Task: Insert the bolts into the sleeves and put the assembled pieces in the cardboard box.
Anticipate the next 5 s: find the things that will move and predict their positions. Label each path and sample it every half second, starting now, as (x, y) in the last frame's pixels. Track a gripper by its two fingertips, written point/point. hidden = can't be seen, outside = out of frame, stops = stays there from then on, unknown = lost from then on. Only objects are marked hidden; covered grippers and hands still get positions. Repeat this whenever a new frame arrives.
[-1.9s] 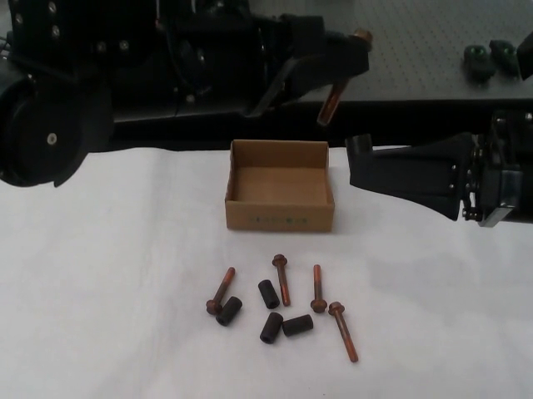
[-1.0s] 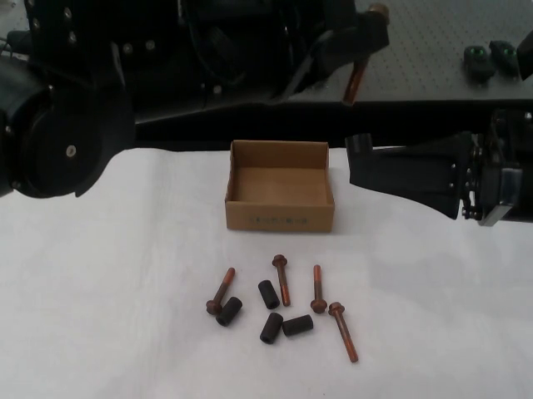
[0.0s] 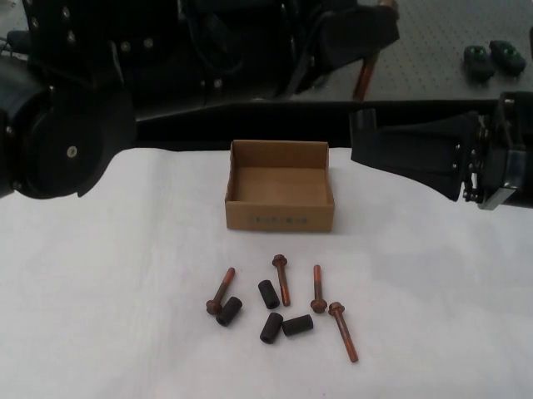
copper-colored bolt: (374, 47) (387, 50) (399, 56) (407, 60) (412, 55) (398, 49) stops
black sleeve: (364, 130) (363, 128) (364, 124) (365, 121) (381, 121) (391, 116) (393, 115) (392, 121) (390, 133) (391, 130) (393, 117)
robot's left gripper: outside outside outside outside/(426, 1) outside outside outside outside outside outside outside
robot's right gripper: (363, 142)/(365, 142) (364, 136)/(365, 137) (362, 141)/(363, 141) (364, 132)/(364, 132) (384, 128)/(383, 128) (394, 125)/(392, 125) (394, 124)/(393, 125) (394, 129)/(392, 130) (391, 146)/(390, 147) (391, 140)/(390, 141) (393, 124)/(393, 125)

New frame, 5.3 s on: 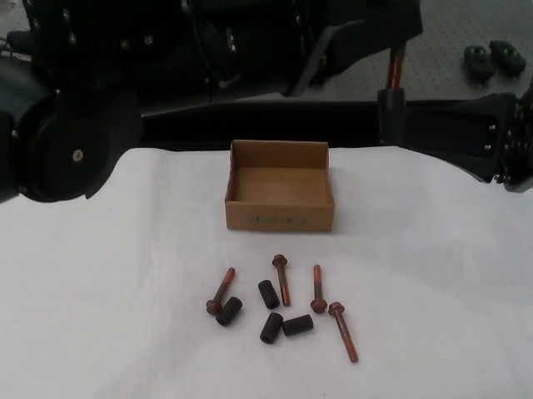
copper-colored bolt: (398, 44) (401, 71) (402, 92) (403, 114) (409, 132) (391, 125) (341, 116) (294, 128) (288, 170) (289, 185) (286, 188)
black sleeve: (392, 111) (403, 109) (403, 119) (402, 129) (408, 113) (390, 109) (340, 104) (293, 121) (286, 165) (288, 182) (285, 186)
robot's left gripper: outside (410, 4)/(412, 18) (413, 48)/(414, 62) (418, 20)/(418, 90) (419, 16)/(420, 93) (289, 29)/(288, 96) (121, 48)/(121, 132) outside (43, 182)/(39, 229) (44, 177)/(40, 224) (47, 168)/(42, 215)
robot's right gripper: (394, 119)/(394, 120) (407, 116)/(407, 118) (405, 132)/(404, 133) (405, 135)/(405, 136) (409, 122)/(409, 123) (409, 118)/(409, 120) (331, 92)/(334, 96) (273, 147)/(279, 149) (285, 178)/(291, 180) (282, 181)/(298, 184) (290, 157)/(307, 160)

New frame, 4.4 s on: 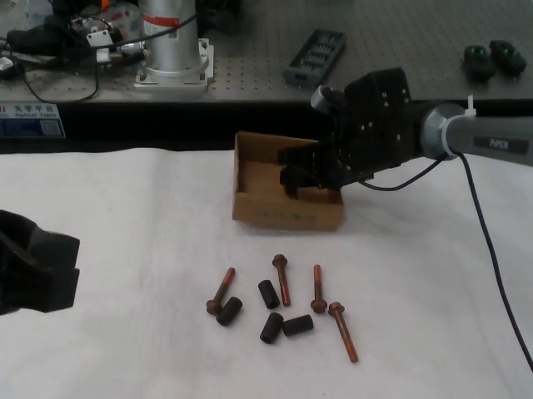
black sleeve: (289, 181) (286, 185) (283, 189) stops
copper-colored bolt: (344, 331) (344, 331) (344, 331) (344, 331) (344, 331) (344, 331) (344, 331) (344, 331) (344, 331) (342, 329) (342, 320)
copper-colored bolt: (318, 290) (318, 290) (318, 290) (318, 290) (318, 290) (318, 290) (318, 290) (318, 290) (318, 290) (316, 289) (305, 287)
robot's left gripper: (44, 177)/(40, 224) (47, 168)/(43, 215) (64, 226)/(56, 268) (127, 315)/(123, 353) (132, 306)/(129, 343) (133, 304)/(130, 341) (133, 302)/(130, 339) stops
robot's right gripper: (283, 181)/(298, 184) (287, 160)/(303, 163) (351, 198)/(371, 197) (449, 297)/(472, 293) (479, 326)/(501, 321) (384, 315)/(406, 319) (343, 320)/(364, 318) (332, 334)/(353, 330) (334, 335)/(350, 330) (337, 335)/(345, 332) (330, 313)/(334, 312)

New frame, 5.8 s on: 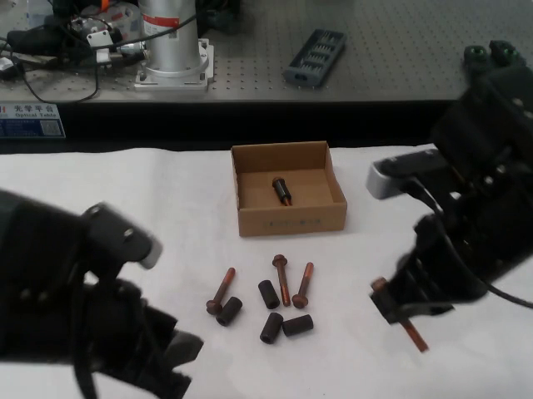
copper-colored bolt: (401, 314) (441, 323) (468, 302) stops
black sleeve: (229, 311) (229, 311) hidden hidden hidden hidden hidden hidden hidden hidden (218, 308)
robot's left gripper: (193, 299)/(179, 329) (263, 259)/(249, 283) (276, 291)/(256, 309) (264, 284)/(244, 302) (265, 282)/(245, 299) (256, 281)/(236, 297) (266, 246)/(246, 262) (259, 269)/(241, 282) (259, 279)/(238, 295) (244, 279)/(224, 295) (242, 283)/(223, 299)
robot's right gripper: (390, 310)/(395, 308) (430, 323)/(435, 321) (462, 297)/(466, 295) stops

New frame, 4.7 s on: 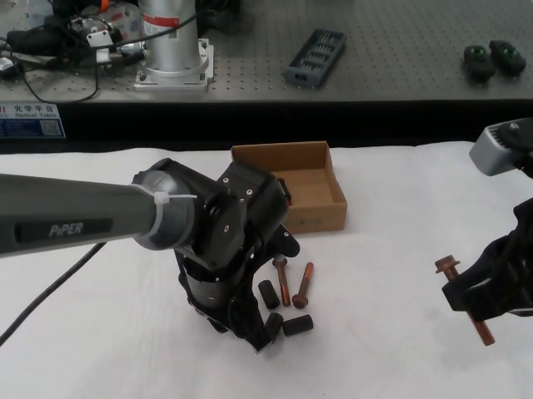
copper-colored bolt: (466, 299) (466, 299) (465, 297) (460, 286) (372, 229) (300, 145) (285, 114) (283, 103) (283, 100) (282, 97) (283, 95)
copper-colored bolt: (212, 293) (209, 292) (203, 308) (204, 312) stops
black sleeve: hidden (218, 308) (209, 319) hidden (248, 278) (246, 252) (249, 216) (253, 184) (254, 168) (253, 155) (252, 147)
robot's left gripper: (244, 282)/(225, 298) (234, 285)/(223, 294) (228, 294)/(217, 303) (251, 243)/(241, 256) (258, 243)/(250, 260) (234, 214)/(233, 238) (243, 169)/(244, 193) (247, 143)/(250, 167) (247, 129)/(250, 154) (246, 120)/(251, 145) (246, 110)/(251, 135)
robot's right gripper: (460, 296)/(465, 294) (461, 295)/(466, 293) (461, 295)/(466, 293) (461, 295)/(465, 292) (376, 225)/(380, 224) (287, 130)/(289, 132) (281, 109)/(283, 113) (280, 94)/(281, 98) (280, 95)/(281, 99) (279, 90)/(280, 94) (280, 86)/(280, 91)

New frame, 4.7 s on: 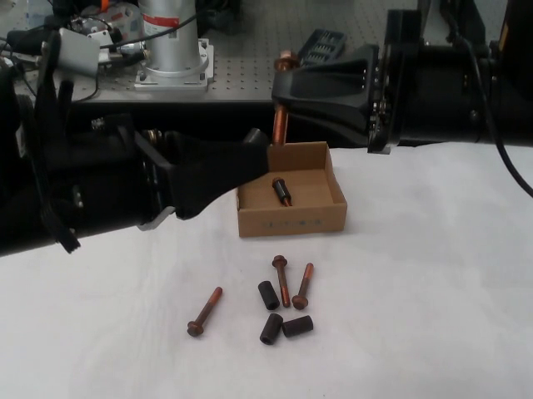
copper-colored bolt: (282, 97) (283, 93) (284, 91) (280, 81) (275, 72) (272, 64) (278, 61) (286, 60) (286, 62) (285, 63) (276, 65)
black sleeve: (252, 147) (252, 147) (253, 148) (251, 139) (249, 130) (248, 123) (252, 124) (257, 125) (258, 119) (259, 129) (258, 127)
robot's left gripper: (246, 110)/(251, 135) (246, 110)/(251, 135) (246, 110)/(251, 135) (246, 109)/(251, 134) (246, 100)/(252, 126) (237, 84)/(245, 110) (243, 84)/(250, 110) (247, 88)/(255, 114) (246, 78)/(254, 105) (250, 90)/(257, 116) (250, 90)/(257, 116)
robot's right gripper: (279, 89)/(280, 94) (281, 83)/(282, 88) (279, 81)/(280, 87) (272, 84)/(273, 89) (271, 82)/(272, 88) (270, 51)/(271, 57) (283, 47)/(284, 52) (284, 50)/(285, 55) (283, 52)/(283, 57) (283, 52)/(283, 58) (271, 55)/(272, 60)

